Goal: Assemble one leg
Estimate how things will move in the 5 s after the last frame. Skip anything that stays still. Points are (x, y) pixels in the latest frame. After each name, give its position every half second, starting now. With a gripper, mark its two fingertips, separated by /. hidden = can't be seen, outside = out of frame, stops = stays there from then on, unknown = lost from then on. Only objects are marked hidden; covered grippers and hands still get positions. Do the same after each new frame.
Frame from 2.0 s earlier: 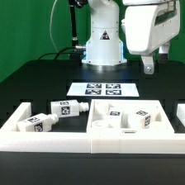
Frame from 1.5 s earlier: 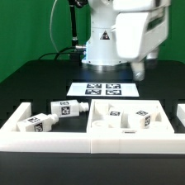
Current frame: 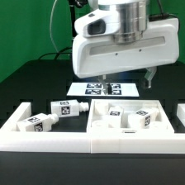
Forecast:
white table leg: (115, 117) (115, 117) (115, 117) (115, 117) (115, 117) (115, 117) (115, 117) (115, 117) (115, 117) (116, 117) (119, 118)
gripper: (110, 94)/(141, 89) (113, 101)/(146, 101) (120, 102)/(150, 107) (120, 101)/(149, 106) (116, 100)/(143, 106) (120, 100)/(149, 107) (128, 106)/(158, 113) (125, 103)/(154, 110) (127, 107)/(156, 114) (129, 109)/(158, 116) (141, 112)/(145, 113)

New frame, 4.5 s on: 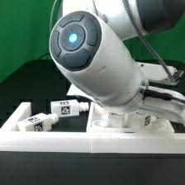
white table leg: (143, 117) (142, 117) (138, 117) (138, 117) (138, 117) (138, 117) (139, 117) (139, 117) (137, 117) stops
gripper: (129, 109)/(158, 116) (141, 112)/(145, 113) (142, 110)/(142, 110) (132, 108)/(145, 111) (126, 106)/(154, 115) (130, 109)/(158, 118) (134, 109)/(155, 116) (143, 112)/(146, 113) (136, 105)/(136, 105) (123, 103)/(144, 108) (109, 106)/(137, 113)

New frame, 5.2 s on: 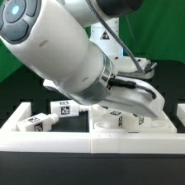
white table leg: (115, 117) (115, 117) (115, 117) (115, 118) (115, 118) (123, 103) (131, 93) (144, 92) (161, 89) (170, 93) (176, 91)
white table leg: (137, 117) (137, 117) (139, 117) (141, 118) stops
gripper: (109, 107)/(137, 114) (104, 109)/(132, 116) (104, 117)/(132, 123) (103, 119)/(131, 125) (110, 121)/(122, 123) (112, 108)/(125, 110) (120, 95)/(134, 96) (140, 84)/(157, 83) (150, 86)/(168, 84) (160, 84)/(177, 82) (169, 85)/outside

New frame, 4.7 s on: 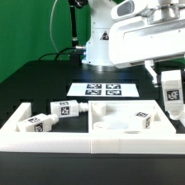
white table leg: (173, 93) (178, 89) (173, 90) (168, 92) (164, 95) (165, 101) (165, 105) (165, 106) (165, 107) (165, 109) (165, 110)
gripper: (165, 85)/(183, 82) (169, 79)/outside (162, 77)/(179, 76) (160, 80)/(176, 79) (155, 86)/(171, 85) (159, 91)/(175, 91) (157, 95)/(173, 95) (158, 95)/(173, 95) (157, 96)/(173, 96) (157, 99)/(173, 99) (148, 97)/(181, 96)

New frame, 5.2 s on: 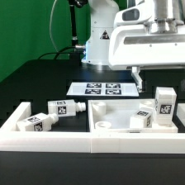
white table leg: (165, 110) (165, 110) (165, 110) (164, 109) (160, 109) (160, 109) (161, 110) (163, 110) stops
white table leg: (143, 118) (143, 118) (143, 118) (143, 118) (142, 118) (145, 119) stops
white square tabletop: (129, 118) (129, 118) (129, 118) (129, 118) (129, 118) (133, 118) stops
gripper: (147, 91)/(183, 90) (151, 89)/outside (142, 99)/(177, 97) (148, 99)/(170, 98) (152, 99)/(168, 99) (154, 99)/(168, 101) (157, 99)/(166, 102) (152, 97)/(178, 102) (147, 99)/(181, 101) (145, 99)/(182, 99) (152, 100)/(172, 99)

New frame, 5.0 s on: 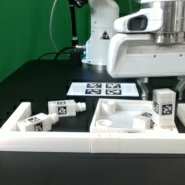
white table leg: (164, 111) (164, 111) (166, 112) (169, 112) (171, 112) (171, 112) (172, 112) (172, 112) (173, 113) (180, 113) (182, 113)
white table leg: (147, 119) (145, 120) (150, 121) (152, 121) (152, 121) (152, 121) (152, 121) (152, 121) (152, 121) (158, 121) (160, 121)
white square tabletop: (134, 119) (132, 119) (136, 120) (138, 120) (138, 120) (138, 120) (138, 120) (139, 120) (141, 120) (147, 120) (150, 120)
gripper: (152, 100)/(172, 99) (156, 101)/(172, 101) (159, 101)/(173, 102) (162, 100)/(176, 102) (152, 100)/outside (149, 103)/(183, 102) (155, 103)/outside (162, 102)/(177, 102) (166, 103)/(183, 104) (175, 102)/outside (176, 101)/outside

